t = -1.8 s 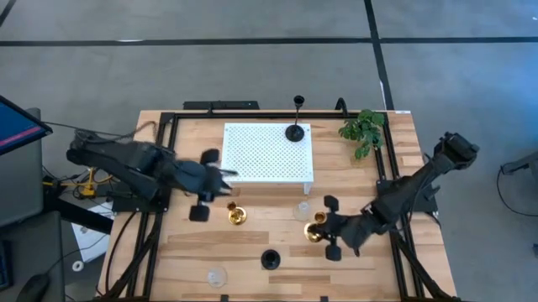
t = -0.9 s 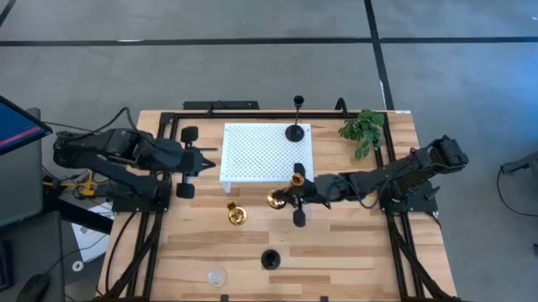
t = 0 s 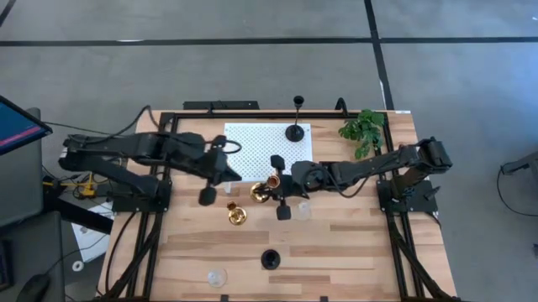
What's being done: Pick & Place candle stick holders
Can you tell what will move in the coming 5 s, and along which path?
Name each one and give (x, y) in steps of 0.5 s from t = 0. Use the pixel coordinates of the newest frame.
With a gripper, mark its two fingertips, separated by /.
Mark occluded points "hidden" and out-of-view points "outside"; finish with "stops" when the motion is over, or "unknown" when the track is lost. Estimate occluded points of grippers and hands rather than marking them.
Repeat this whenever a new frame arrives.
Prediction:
tall gold candlestick holder: (265, 189) (267, 190) (267, 187) (267, 186) (267, 187) (266, 187) (264, 186) (255, 174) (244, 144) (239, 123) (238, 117)
left gripper: (242, 178)/(241, 180) (262, 175)/(261, 182) (266, 176)/(261, 190) (269, 174)/(263, 190) (269, 177)/(265, 189) (270, 181)/(268, 186) (267, 181)/(265, 185) (259, 169)/(258, 172) (250, 138)/(249, 141) (244, 115)/(244, 118) (243, 109)/(243, 112)
right gripper: (255, 190)/(256, 194) (259, 191)/(259, 194) (260, 189)/(260, 192) (260, 188)/(260, 191) (260, 188)/(260, 191) (260, 187)/(260, 192) (260, 185)/(261, 195) (264, 185)/(265, 194) (280, 182)/(280, 185) (306, 172)/(305, 174) (321, 166)/(319, 168)

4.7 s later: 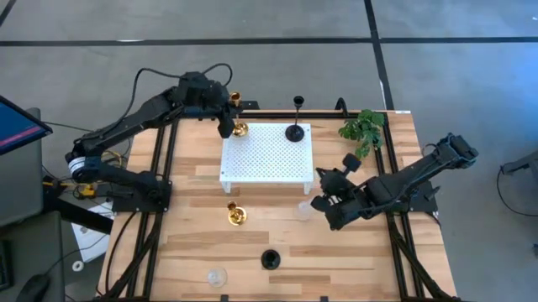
left gripper: (243, 108)/(243, 112) (244, 109)/(244, 112) (244, 110)/(244, 113) (243, 107)/(243, 116) (237, 104)/(236, 117) (226, 111)/(225, 119) (214, 131)/(213, 133) (208, 155)/(207, 157) (209, 174)/(208, 175) (210, 192)/(209, 194) (211, 212)/(210, 214)
right gripper: (317, 168)/(315, 169) (324, 165)/(322, 166) (326, 164)/(324, 165) (326, 164)/(324, 165) (326, 164)/(324, 165) (326, 164)/(324, 165) (326, 164)/(324, 165) (323, 168)/(321, 170) (308, 192)/(307, 194) (298, 210)/(298, 211) (298, 218)/(298, 219)

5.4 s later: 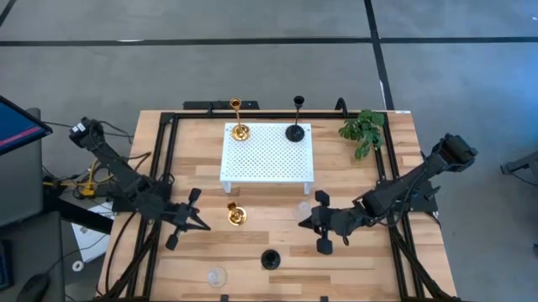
clear glass candlestick holder: (303, 211) (303, 211) (303, 211) (303, 211) hidden hidden hidden (298, 226) stops
right gripper: (298, 224)/(298, 226) (302, 236)/(303, 238) (299, 229)/(299, 231) (295, 224)/(295, 225) (285, 238)/(286, 239) (281, 248)/(282, 251) (281, 252)/(282, 257) (278, 254)/(279, 261) (272, 253)/(274, 262) (269, 252)/(273, 266) (268, 252)/(271, 265)

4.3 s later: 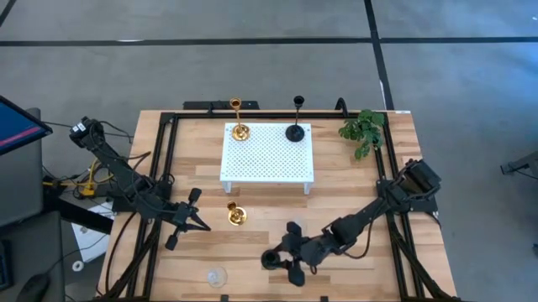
short black candlestick holder: (271, 259) (271, 259) (271, 259) (271, 259) (271, 251) (273, 231) (275, 210) (280, 166) (284, 145) (287, 144) (290, 144)
right gripper: (270, 253)/(273, 266) (268, 252)/(272, 265) (267, 252)/(271, 265) (267, 254)/(269, 263) (268, 249)/(268, 252) (270, 229)/(270, 232) (273, 209)/(272, 212) (278, 161)/(277, 164) (282, 139)/(281, 142) (285, 140)/(284, 142) (288, 140)/(286, 142)

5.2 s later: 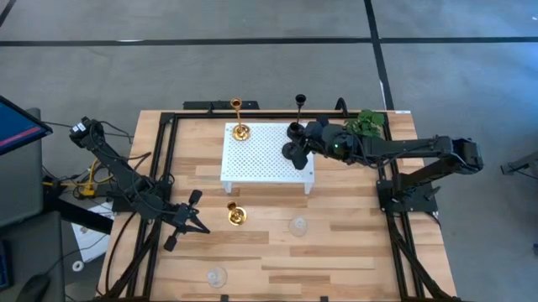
left gripper: (210, 232)/(209, 233) (210, 232)/(209, 233) (210, 232)/(209, 233) (210, 232)/(209, 233) (210, 232)/(209, 233) (210, 232)/(209, 233) (211, 228)/(211, 230) (213, 223)/(213, 225) (215, 218)/(215, 220) stops
right gripper: (289, 140)/(288, 143) (287, 137)/(284, 142) (286, 134)/(283, 143) (287, 133)/(286, 146) (297, 139)/(294, 149) (306, 166)/(304, 171) (307, 184)/(307, 186) (307, 187)/(307, 189) (306, 190)/(307, 192) (305, 194)/(305, 196) (303, 197)/(303, 199)

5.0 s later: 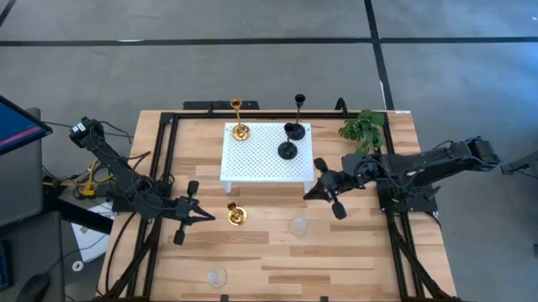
left gripper: (215, 218)/(215, 220) (217, 222)/(217, 224) (224, 222)/(224, 224) (230, 215)/(230, 216) (227, 216)/(227, 218) (229, 214)/(229, 216) (230, 207)/(233, 214) (232, 200)/(237, 212) (236, 203)/(239, 212) (239, 207)/(241, 211) (241, 212)/(242, 215)

